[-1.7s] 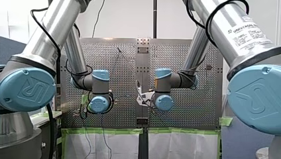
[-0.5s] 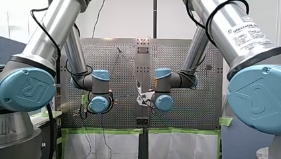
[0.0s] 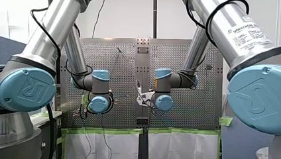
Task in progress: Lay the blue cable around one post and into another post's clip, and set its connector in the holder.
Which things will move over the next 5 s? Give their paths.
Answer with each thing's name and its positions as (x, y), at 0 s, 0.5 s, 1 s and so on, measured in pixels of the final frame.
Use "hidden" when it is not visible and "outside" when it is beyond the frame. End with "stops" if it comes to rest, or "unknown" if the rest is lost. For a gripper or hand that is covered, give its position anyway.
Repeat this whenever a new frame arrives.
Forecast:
blue cable: (104, 127) (104, 127) (104, 127) (104, 127) (104, 127) (104, 127) (104, 128) (103, 130) (101, 130) (100, 122) (107, 112)
robot's left gripper: (110, 97) (110, 97) (110, 97) (110, 97) (110, 97) (110, 97) (112, 99) (110, 113) (108, 115) (106, 107) (111, 92)
robot's right gripper: (152, 94) (152, 94) (152, 94) (152, 94) (152, 94) (152, 94) (151, 99) (153, 114) (149, 102) (147, 84) (148, 72)

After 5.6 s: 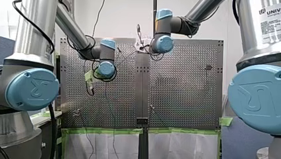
blue cable: (108, 101) (106, 93) (105, 89) (106, 86) (105, 85) (106, 86) (106, 88) (107, 90) (106, 91) (108, 92) (115, 92)
robot's left gripper: (109, 75) (103, 56) (104, 45) (104, 44) (107, 45) (107, 44) (107, 46) (109, 57) stops
robot's right gripper: (148, 48) (147, 37) (145, 39) (147, 35) (151, 27) (155, 25) (156, 38) (157, 47) (169, 59) (171, 68) (179, 88)

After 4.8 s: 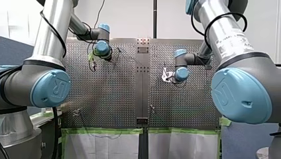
blue cable: (112, 92) (119, 93) (126, 96) (127, 97) (126, 98) (126, 98) (125, 99) (125, 99) (123, 100) stops
robot's right gripper: (175, 81) (185, 99) (201, 123) (199, 128) (197, 129) (194, 135) (192, 148) outside outside (185, 158) (185, 146)

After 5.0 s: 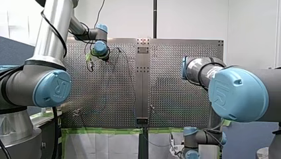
robot's left gripper: (106, 58) (106, 58) (106, 58) (106, 58) (108, 58) (107, 58) (110, 59) (112, 59) (110, 58) (110, 53) (103, 44)
robot's right gripper: (185, 146) (186, 132) (186, 119) (187, 114) (188, 118) (187, 118) (186, 119) (185, 119) stops

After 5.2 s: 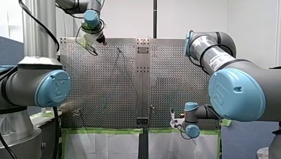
robot's left gripper: (102, 41) (102, 31) (105, 32) (110, 31) (109, 35) (109, 36) (110, 36) (109, 36) (111, 31) (118, 40) (125, 59)
robot's right gripper: (183, 118) (183, 118) (183, 119) (183, 119) (183, 118) (183, 118) (183, 119) (183, 119) (182, 119) (179, 115) (178, 107)

